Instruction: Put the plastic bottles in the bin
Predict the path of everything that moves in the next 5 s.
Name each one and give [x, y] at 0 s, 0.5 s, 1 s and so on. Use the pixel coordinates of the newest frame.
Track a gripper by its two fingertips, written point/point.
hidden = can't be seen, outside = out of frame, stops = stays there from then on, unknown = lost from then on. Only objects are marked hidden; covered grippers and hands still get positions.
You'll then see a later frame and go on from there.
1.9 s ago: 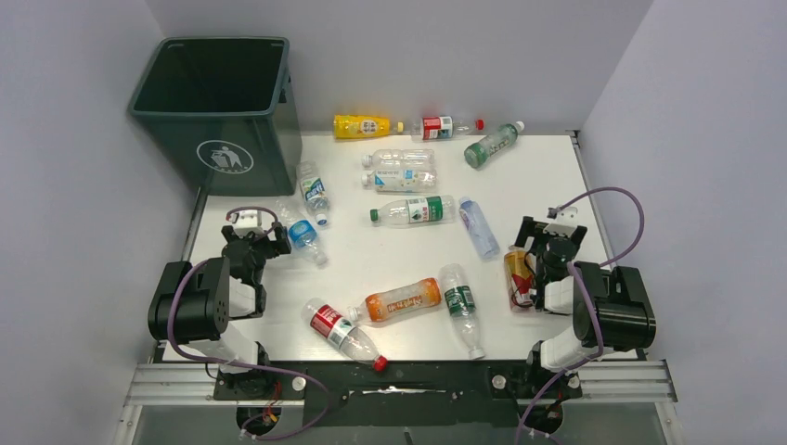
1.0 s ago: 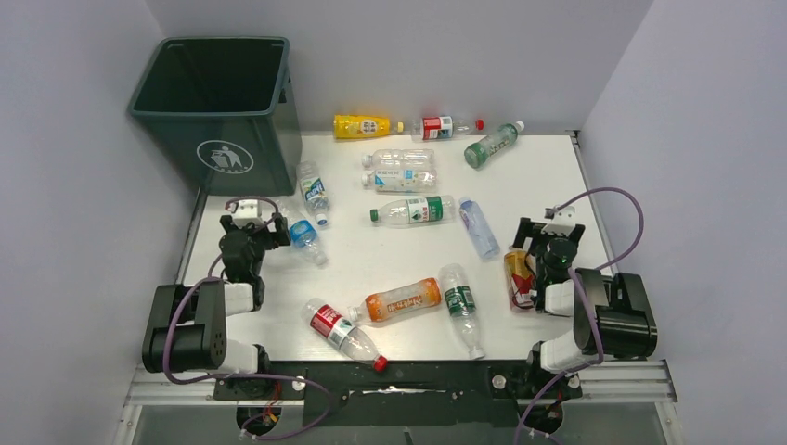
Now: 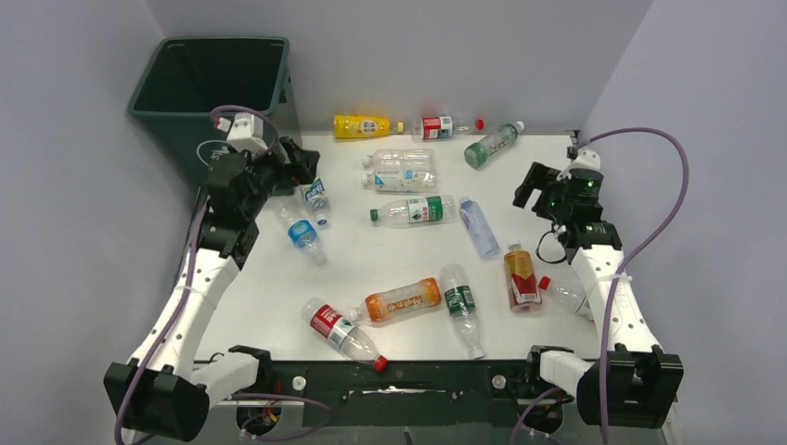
gold and red tea bottle: [521, 277] [521, 277] [521, 277] [517, 278] [508, 261] [495, 230] [472, 210] [458, 207] [456, 213] [443, 200] [362, 125]
robot's left gripper: [285, 156]/[318, 154] [351, 224]/[379, 223] [365, 229]/[394, 229] [370, 230]/[398, 230] [378, 234]/[405, 236] [402, 231]/[427, 238] [427, 237]/[452, 250] [431, 233]/[459, 244] [443, 226]/[464, 234] [436, 223]/[454, 229] [366, 136]/[387, 137]
robot's right gripper: [517, 191]/[553, 202] [498, 235]/[533, 244] [501, 248]/[537, 255] [494, 261]/[529, 264] [495, 264]/[520, 266] [489, 206]/[514, 211] [459, 183]/[477, 192] [444, 183]/[461, 192] [439, 187]/[457, 195] [457, 183]/[482, 196] [489, 183]/[519, 195]

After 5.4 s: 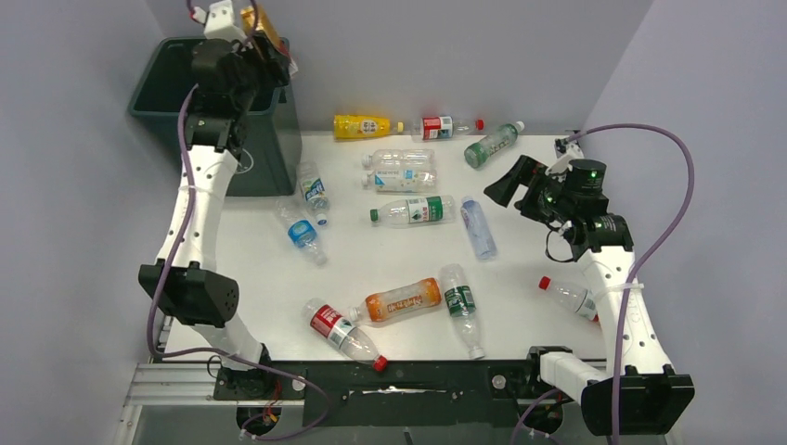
pale blue clear bottle: [478, 229] [478, 229] [478, 229] [478, 229] [478, 228] [478, 221] [471, 203] [451, 189] [429, 197] [414, 211] [419, 211]
robot's left gripper: [262, 64]/[285, 58] [206, 76]/[238, 60] [255, 83]/[290, 74] [333, 176]/[364, 176] [345, 197]/[375, 198] [357, 206]/[388, 208] [363, 213]/[393, 213] [384, 215]/[408, 209] [390, 206]/[410, 201] [389, 196]/[409, 191] [399, 191]/[418, 188]
robot's right gripper: [486, 190]/[516, 203] [486, 193]/[516, 205] [501, 203]/[533, 219] [478, 227]/[511, 234] [474, 235]/[506, 235] [473, 242]/[488, 242] [470, 222]/[486, 221] [448, 206]/[461, 206] [420, 221]/[431, 220] [409, 231]/[420, 229] [415, 233]/[426, 231]

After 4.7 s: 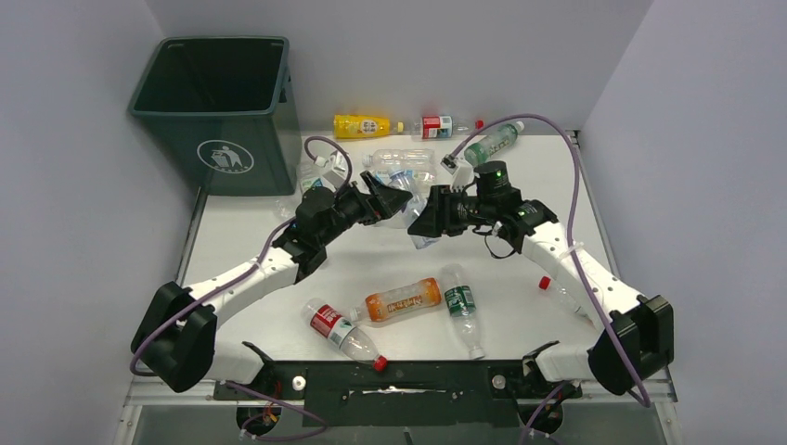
pale blue clear bottle: [414, 209] [422, 213] [415, 207] [337, 123] [243, 57] [236, 117] hidden hidden hidden hidden hidden
clear bottle with dark green label: [461, 310] [461, 310] [461, 310] [461, 310] [461, 310] [461, 310] [461, 310] [461, 310] [461, 309] [460, 304] [470, 287]
robot's left gripper: [390, 198]/[410, 193] [403, 191]/[418, 189] [398, 186]/[413, 184] [321, 92]/[337, 87] [210, 38]/[227, 29] [184, 47]/[211, 28] [254, 59]/[287, 48] [357, 181]/[386, 182] [358, 207]/[387, 210] [356, 212]/[386, 215] [366, 218]/[394, 222]
robot's right gripper: [410, 231]/[421, 229] [416, 234]/[427, 232] [411, 238]/[436, 232] [418, 237]/[444, 229] [419, 242]/[445, 235] [420, 243]/[447, 236] [434, 257]/[467, 255] [444, 284]/[476, 285] [441, 291]/[470, 292] [439, 285]/[459, 286] [454, 266]/[472, 270]

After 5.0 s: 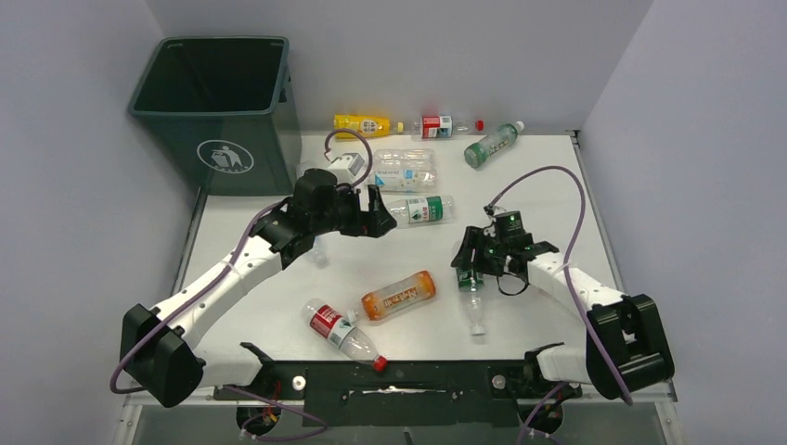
clear bottle with dark green label: [471, 286] [476, 267] [475, 252] [466, 236] [458, 234] [433, 213] [408, 192] [353, 146] [293, 75] [257, 43] hidden
robot's left gripper: [367, 219]/[396, 222] [392, 233]/[419, 239] [410, 245]/[437, 253] [431, 251]/[458, 261] [445, 255]/[469, 264] [445, 254]/[462, 262] [415, 229]/[433, 235] [355, 171]/[374, 172] [297, 105]/[316, 104] [228, 52]/[247, 45] [218, 79]/[246, 64]
robot's right gripper: [454, 264]/[473, 268] [461, 243]/[477, 248] [462, 227]/[474, 232] [456, 210]/[464, 215] [446, 206]/[453, 212] [443, 208]/[455, 216] [452, 217]/[468, 225] [451, 231]/[469, 240] [451, 238]/[468, 248] stops

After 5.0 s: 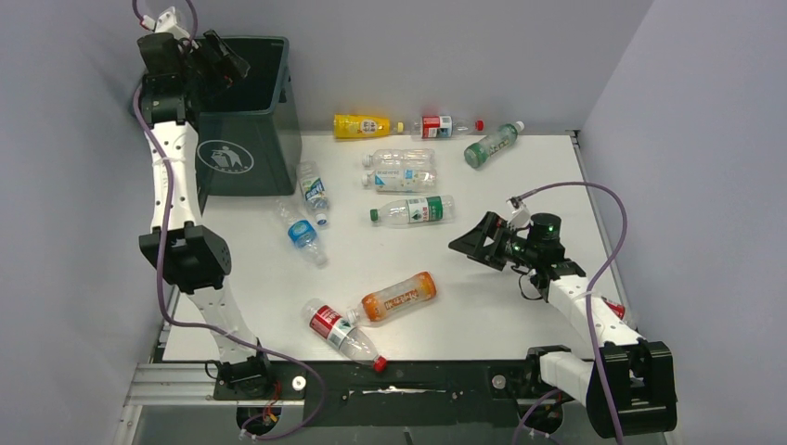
orange label bottle: [395, 299] [395, 299] [387, 301] [384, 299] [381, 295] [381, 295] [375, 290] [376, 281] [389, 270] [393, 261] [394, 257]
large red label bottle with red cap: [343, 334] [343, 334] [338, 340] [333, 347] [333, 347] [336, 342] [339, 339] stops
robot's left gripper: [218, 79]/[246, 64] [288, 106]/[322, 102] [332, 217]/[364, 219] [347, 243]/[377, 246] [350, 248]/[380, 250] [349, 252]/[379, 255] [346, 257]/[376, 260] [345, 260]/[375, 262] [346, 260]/[375, 262] [354, 256]/[384, 260] [359, 253]/[388, 261]
robot's right gripper: [450, 245]/[468, 254] [432, 267]/[452, 275] [409, 284]/[431, 292] [404, 269]/[429, 276] [404, 282]/[433, 277] [390, 295]/[417, 295] [383, 277]/[411, 281] [378, 260]/[404, 266] [394, 248]/[415, 254] [406, 237]/[426, 241] [408, 236]/[427, 240]

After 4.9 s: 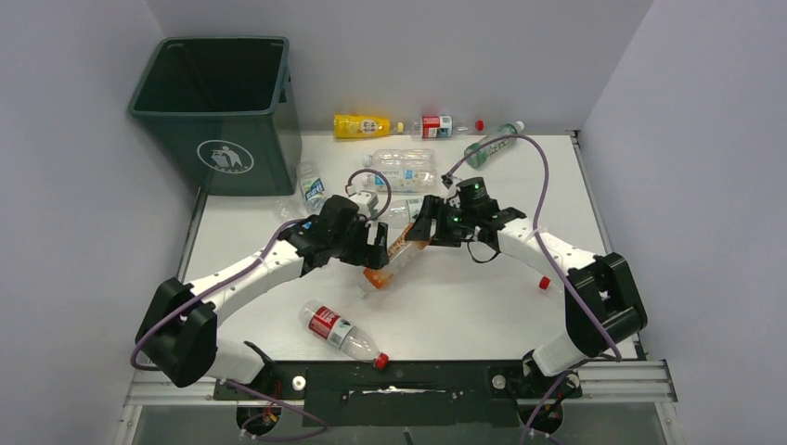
orange label bottle: [395, 258] [392, 253] [393, 252] [401, 229] [379, 168] [331, 125] [278, 90] hidden hidden hidden hidden
robot's left gripper: [359, 252]/[388, 260] [367, 255]/[395, 266] [373, 255]/[395, 264] [378, 236]/[399, 244] [357, 178]/[380, 184] [315, 98]/[341, 100] [212, 56]/[239, 47] [214, 70]/[247, 57] [194, 79]/[227, 62] [247, 145]/[277, 131] [262, 170]/[292, 157]
robot's right gripper: [408, 237]/[427, 241] [408, 233]/[426, 237] [409, 231]/[428, 235] [422, 224]/[448, 228] [432, 240]/[459, 244] [434, 251]/[460, 255] [433, 252]/[459, 257] [427, 256]/[453, 260] [400, 270]/[426, 269] [373, 312]/[395, 296] [356, 352]/[374, 325]

